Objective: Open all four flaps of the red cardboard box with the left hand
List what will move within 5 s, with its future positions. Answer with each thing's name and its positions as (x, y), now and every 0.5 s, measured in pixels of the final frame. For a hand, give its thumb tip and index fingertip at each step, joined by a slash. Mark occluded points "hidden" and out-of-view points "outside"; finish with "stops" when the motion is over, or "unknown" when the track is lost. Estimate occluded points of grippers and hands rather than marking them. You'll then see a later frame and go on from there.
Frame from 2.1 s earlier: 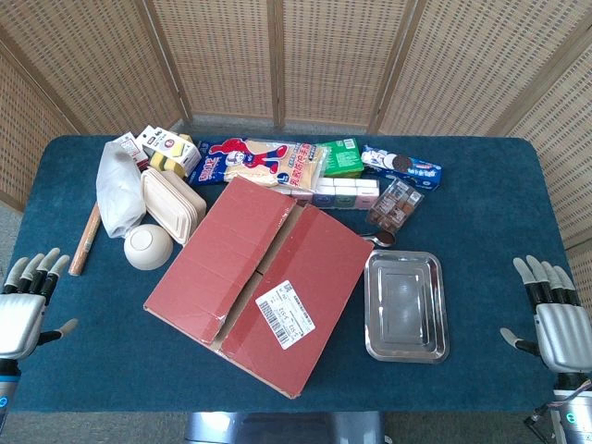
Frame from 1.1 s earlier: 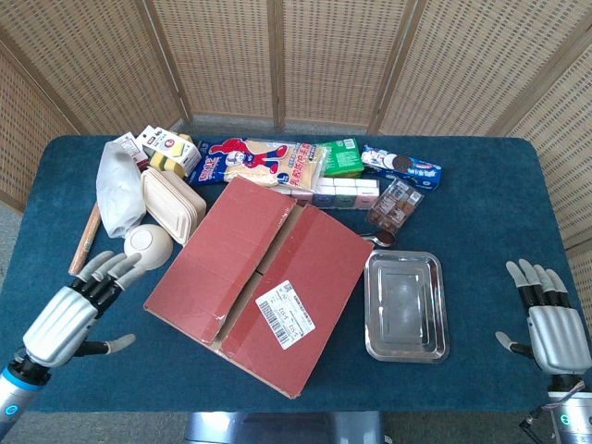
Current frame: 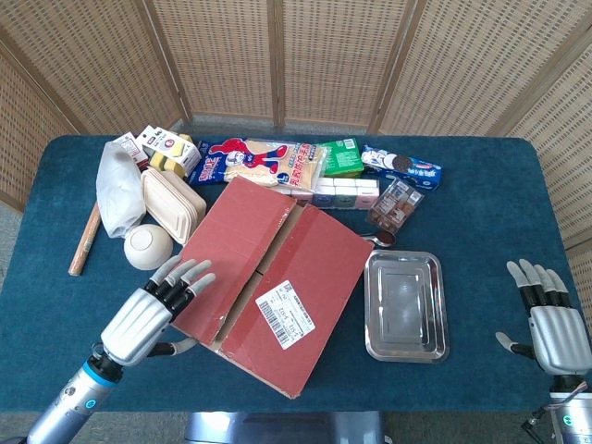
red cardboard box: (260, 284) (260, 283) (256, 280) (238, 268) stops
left robot hand: (197, 339)/(214, 277) (188, 333)/(203, 263) (165, 318)/(169, 242) (115, 282)/(89, 207) (87, 254)/(56, 186) (133, 280)/(125, 207) (186, 309)/(195, 245) (208, 312)/(220, 271) (218, 303)/(226, 269) (233, 310)/(240, 276) (249, 320)/(260, 281)

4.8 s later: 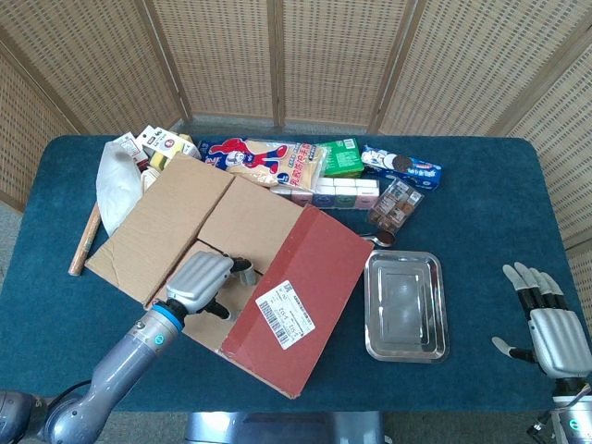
red cardboard box: (236, 270) (236, 270) (236, 270) (236, 270) (237, 271) (246, 275) (254, 281) stops
left robot hand: (242, 318)/(253, 282) (258, 323)/(271, 280) (287, 332)/(303, 288) (308, 339)/(329, 288) (315, 340)/(345, 277) (328, 337)/(367, 291) (325, 339)/(370, 301) (301, 324)/(346, 284) (276, 302)/(318, 253) (262, 286)/(299, 231) (261, 269)/(292, 211)

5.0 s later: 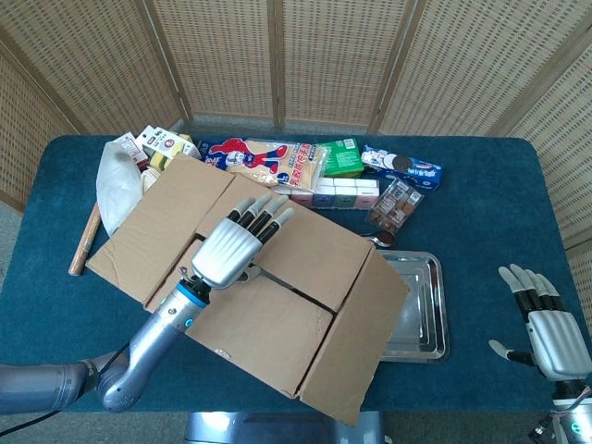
red cardboard box: (252, 280) (252, 280) (252, 280) (255, 275) (258, 266) (260, 264) (256, 273) stops
left robot hand: (261, 269)/(292, 211) (258, 243)/(292, 180) (265, 203)/(296, 135) (274, 173)/(303, 104) (286, 166)/(319, 106) (282, 174)/(314, 115) (281, 184)/(314, 123) (255, 222)/(275, 188) (239, 255)/(252, 226) (245, 257)/(252, 228) (251, 262)/(252, 236)
right robot hand: (489, 341)/(500, 268) (489, 342)/(500, 269) (488, 340)/(498, 267) (487, 338)/(496, 265) (487, 338)/(497, 265) (485, 339)/(493, 266) (485, 339)/(493, 266) (481, 342)/(487, 269) stops

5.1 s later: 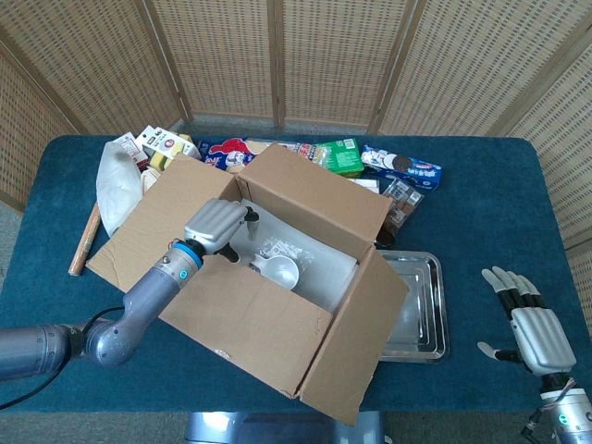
left robot hand: (253, 264)/(252, 239) (279, 260)/(257, 252) (281, 269)/(257, 260) (278, 275)/(253, 267) (274, 287)/(253, 269) (270, 290)/(253, 272) (262, 290)/(247, 276) (249, 292)/(235, 282) (236, 295)/(224, 288) (214, 303)/(205, 295) (182, 312)/(179, 306)
right robot hand: (478, 343)/(483, 270) (478, 343)/(483, 270) (478, 344)/(483, 270) (478, 344)/(482, 270) (476, 345)/(480, 272) (475, 347)/(478, 274) (473, 348)/(476, 275) (472, 349)/(474, 276) stops

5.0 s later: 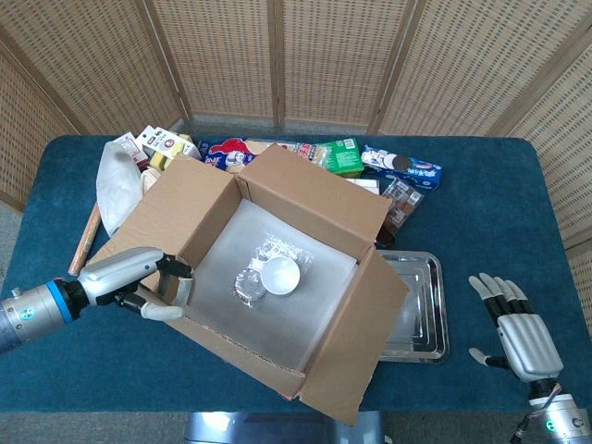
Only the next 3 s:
red cardboard box: (256, 273) (254, 277) (249, 286) (243, 294) stops
left robot hand: (182, 312)/(179, 306) (172, 343)/(171, 336) (175, 360)/(170, 349) (176, 359)/(171, 345) (170, 324)/(175, 298) (136, 273)/(157, 213) (88, 248)/(88, 175)

